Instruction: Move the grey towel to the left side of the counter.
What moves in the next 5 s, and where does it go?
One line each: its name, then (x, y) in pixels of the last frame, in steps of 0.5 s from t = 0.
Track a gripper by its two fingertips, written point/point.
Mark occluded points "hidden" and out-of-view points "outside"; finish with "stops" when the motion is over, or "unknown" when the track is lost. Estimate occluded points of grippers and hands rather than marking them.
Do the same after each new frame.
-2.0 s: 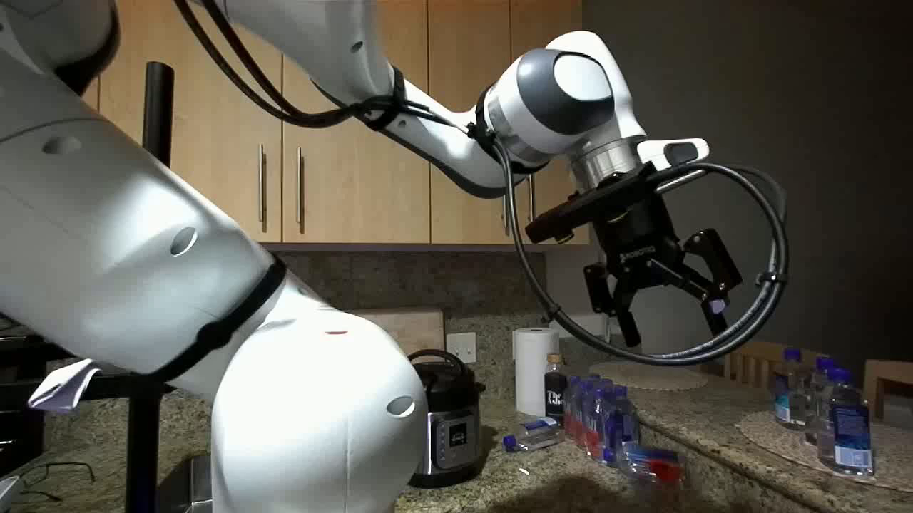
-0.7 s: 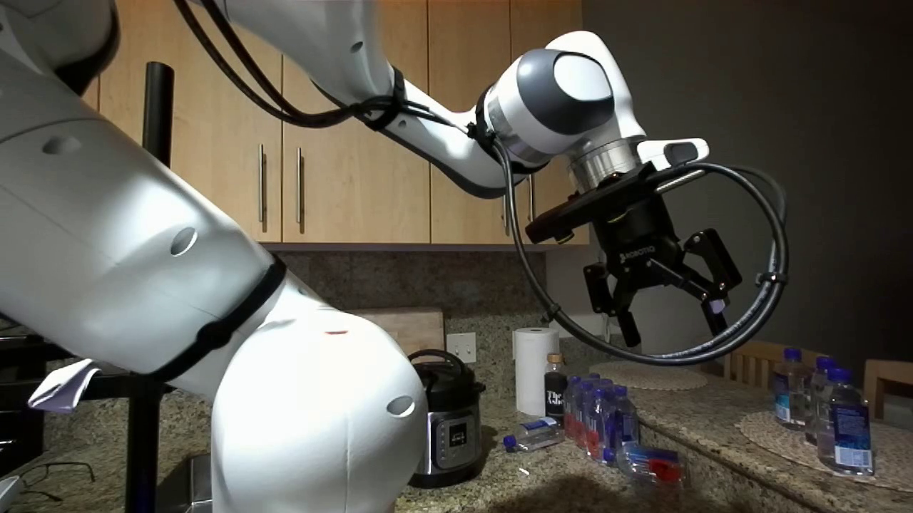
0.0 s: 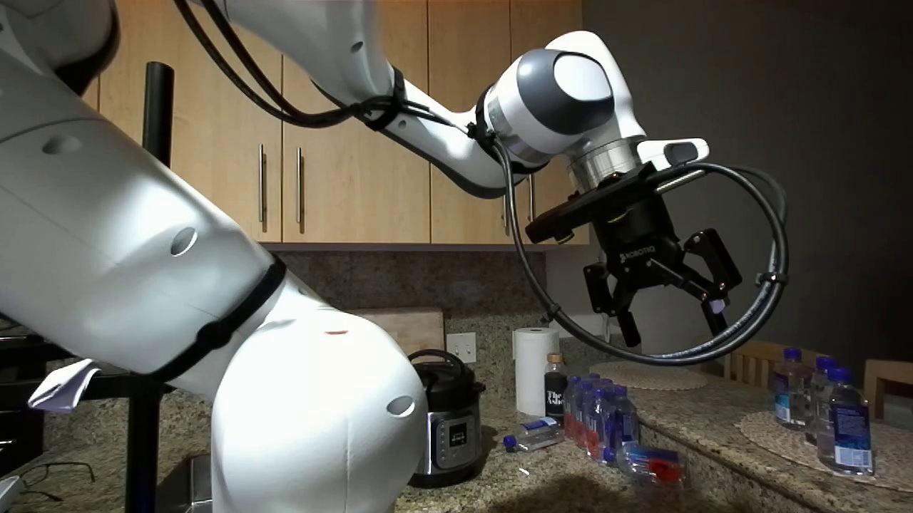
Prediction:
gripper: (720, 337)/(640, 345) (711, 355)/(632, 360) (693, 391)/(627, 386) (680, 483)/(618, 468) (683, 487)/(621, 471) (691, 477)/(629, 462) (732, 464)/(668, 451) (756, 500)/(687, 486) outside outside outside

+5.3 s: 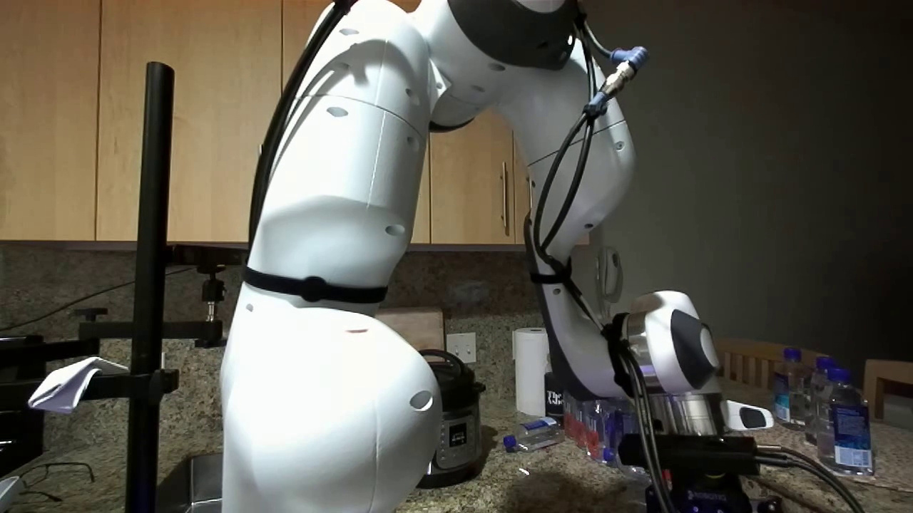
grey towel: hidden hidden hidden hidden hidden hidden hidden hidden hidden (642, 498) (622, 478)
gripper: outside outside outside outside outside outside outside outside outside (633, 482)/(629, 483) (591, 422)/(588, 423)

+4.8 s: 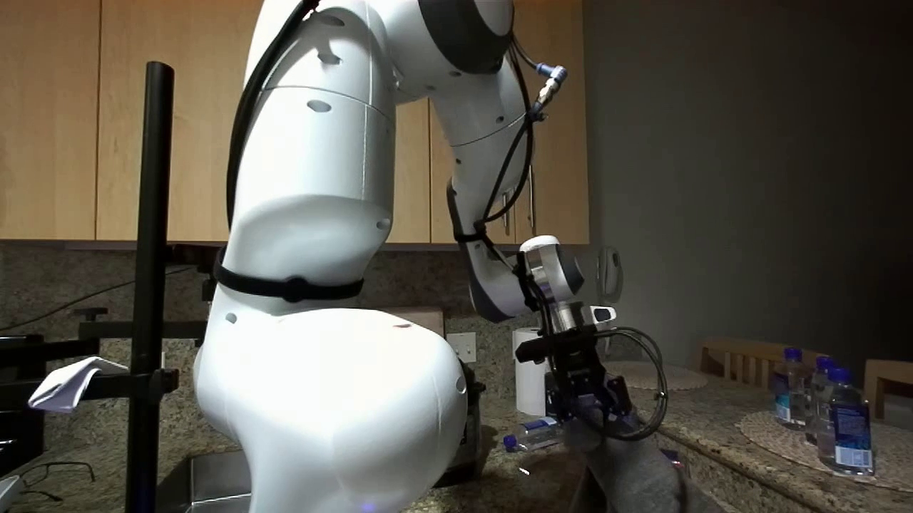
grey towel: (638, 486) (594, 471) (549, 464) (534, 460) (551, 458) (559, 468) (559, 473) (559, 474) (560, 476) stops
gripper: (606, 440)/(603, 440) (563, 404)/(561, 405) (512, 401)/(511, 401) (507, 389)/(506, 389) (557, 394)/(556, 394) (560, 433)/(559, 433) (558, 443)/(557, 442) (558, 442)/(557, 442) (562, 445)/(561, 445) (564, 455)/(563, 455) (560, 467)/(558, 466)

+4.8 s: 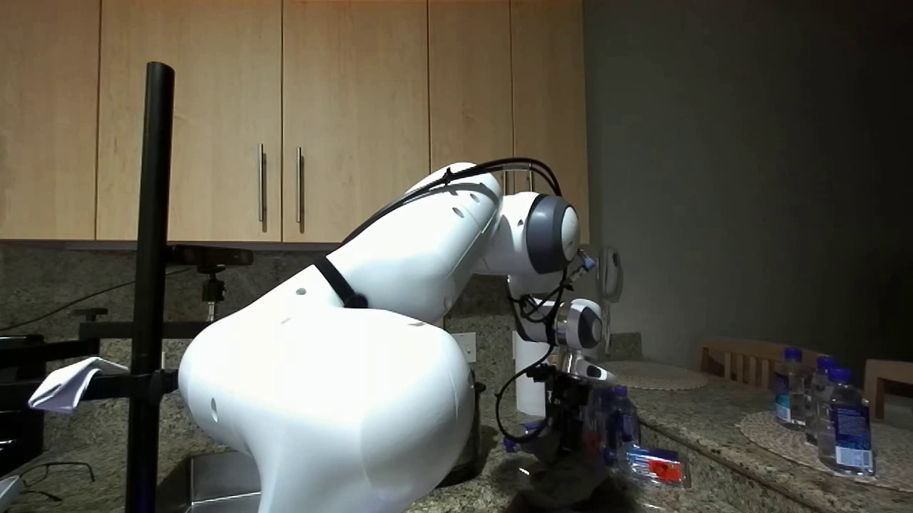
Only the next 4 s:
gripper: (562, 462)/(561, 462) (560, 469)/(555, 465) (553, 446)/(549, 441) (520, 405)/(523, 402) (490, 367)/(502, 363) (498, 342)/(512, 335) (528, 337)/(530, 337) (602, 330)/(581, 331) (634, 318)/(599, 321)

